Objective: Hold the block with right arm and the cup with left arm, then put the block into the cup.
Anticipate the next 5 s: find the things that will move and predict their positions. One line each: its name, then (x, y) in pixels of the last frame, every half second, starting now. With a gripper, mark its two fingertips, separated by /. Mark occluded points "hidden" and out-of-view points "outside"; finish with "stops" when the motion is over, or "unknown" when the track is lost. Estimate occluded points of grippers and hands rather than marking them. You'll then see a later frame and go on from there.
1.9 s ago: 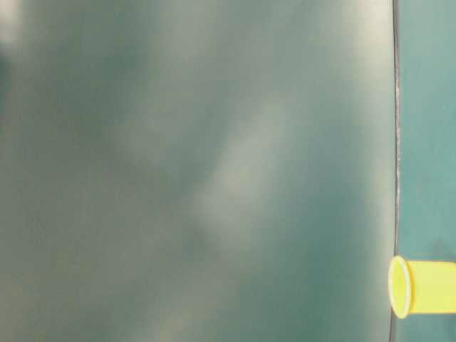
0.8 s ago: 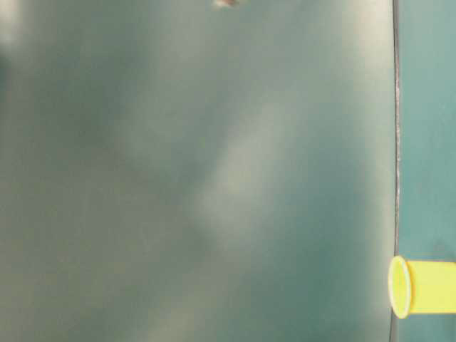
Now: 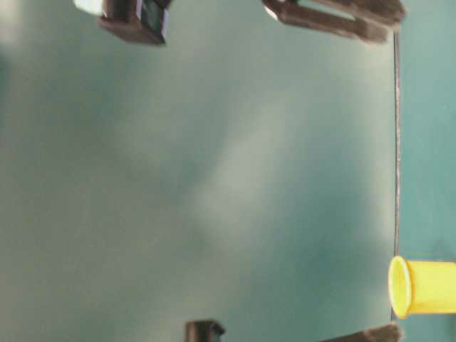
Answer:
yellow-orange plastic cup: (427, 287) (428, 286) (428, 284) (426, 278) (417, 267) (406, 250) (391, 222) (392, 221) (384, 200) (378, 167) (374, 160)
small orange block: hidden hidden hidden hidden hidden hidden hidden hidden (256, 145) (248, 149) (248, 149)
left gripper: (402, 20)/(385, 37) (408, 45)/(390, 60) (415, 70)/(395, 82) (419, 85)/(398, 96) outside outside outside outside (256, 145)/(262, 139) (247, 150)/(254, 144) (247, 150)/(254, 144)
right gripper: (399, 328)/(384, 335) (420, 302)/(403, 310) (441, 275)/(423, 285) (453, 254)/(433, 265) (449, 242)/(429, 253) (443, 226)/(423, 237) (434, 198)/(414, 209) (439, 199)/(418, 209) (429, 175)/(409, 187) (423, 142)/(404, 156) (418, 135)/(399, 149)

